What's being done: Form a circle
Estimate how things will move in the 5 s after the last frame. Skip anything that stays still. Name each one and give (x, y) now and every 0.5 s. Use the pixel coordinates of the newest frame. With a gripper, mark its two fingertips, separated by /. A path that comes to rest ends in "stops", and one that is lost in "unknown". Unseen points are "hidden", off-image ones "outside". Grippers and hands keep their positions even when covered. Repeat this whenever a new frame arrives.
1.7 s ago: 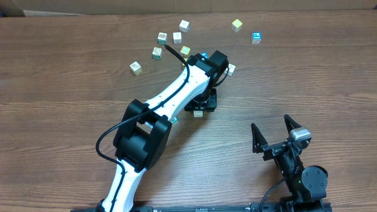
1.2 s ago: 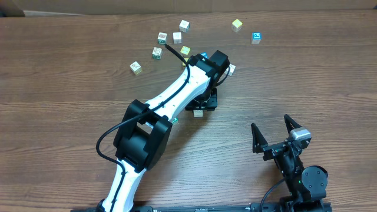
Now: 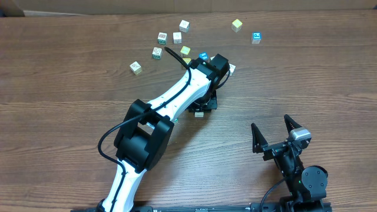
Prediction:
white letter cube: (199, 112) (184, 121) (169, 130) (160, 135) hidden hidden hidden hidden hidden hidden hidden
robot's left gripper: (196, 111)/(202, 111) (191, 105)/(195, 105) (168, 109)/(173, 109) (157, 140)/(160, 141) (158, 147)/(162, 148) (153, 136)/(157, 136) (161, 137)/(165, 139) (164, 141)/(167, 142) (167, 135)/(171, 138) (163, 131)/(172, 138) (164, 133)/(170, 138)

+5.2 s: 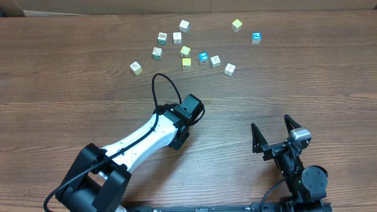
robot's left gripper: (165, 133)/(169, 137) (162, 133)/(170, 139) (163, 134)/(171, 140) (165, 134)/(172, 139) (163, 130)/(171, 136) (164, 135)/(170, 140) (162, 132)/(169, 137) (161, 130)/(167, 135) (162, 126)/(170, 132) (163, 125)/(163, 125) (156, 130)/(156, 130)

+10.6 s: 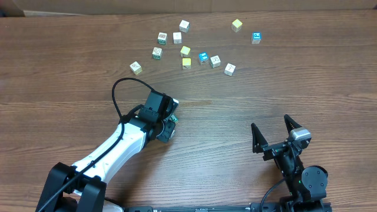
robot's left gripper: (164, 126)/(164, 126) (160, 123)/(160, 123) (165, 136)/(166, 136) (176, 139)/(176, 139) (176, 143)/(176, 143) (173, 141)/(173, 141) (171, 139)/(171, 139) (171, 141)/(171, 141) (160, 136)/(160, 136) (157, 138)/(157, 138) (159, 135)/(159, 135)

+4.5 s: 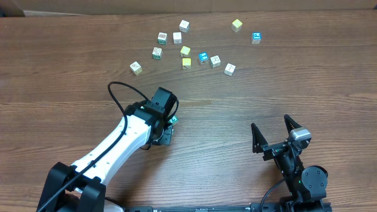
robot's left gripper: (157, 138)/(157, 138) (159, 135)/(159, 135) (158, 136)/(158, 136) (158, 134)/(158, 134) (157, 131)/(157, 131) (157, 135)/(157, 135) (159, 131)/(159, 131) (155, 137)/(155, 137) (127, 91)/(131, 89) (75, 101)/(101, 84) (62, 108)/(85, 86)
robot's right gripper: (255, 124)/(284, 116) (255, 124)/(284, 116) (255, 124)/(284, 116) (255, 124)/(284, 116) (255, 124)/(284, 116) (255, 124)/(284, 116) (255, 124)/(284, 116) (255, 124)/(284, 116) (255, 124)/(284, 116) (254, 124)/(281, 116) (257, 106)/(286, 99)

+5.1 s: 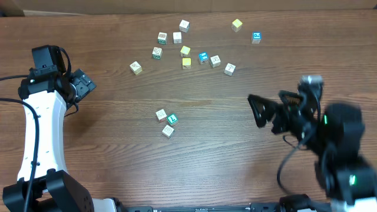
robot's right gripper: (253, 98)/(280, 93) (190, 102)/(212, 96) (166, 138)/(178, 134) (162, 128)/(179, 125) (161, 127)/(184, 121) (153, 131)/(173, 128) (159, 129)/(177, 132) (163, 131)/(177, 135) (163, 129)/(175, 133) (163, 129)/(176, 133) (166, 130)/(174, 133)

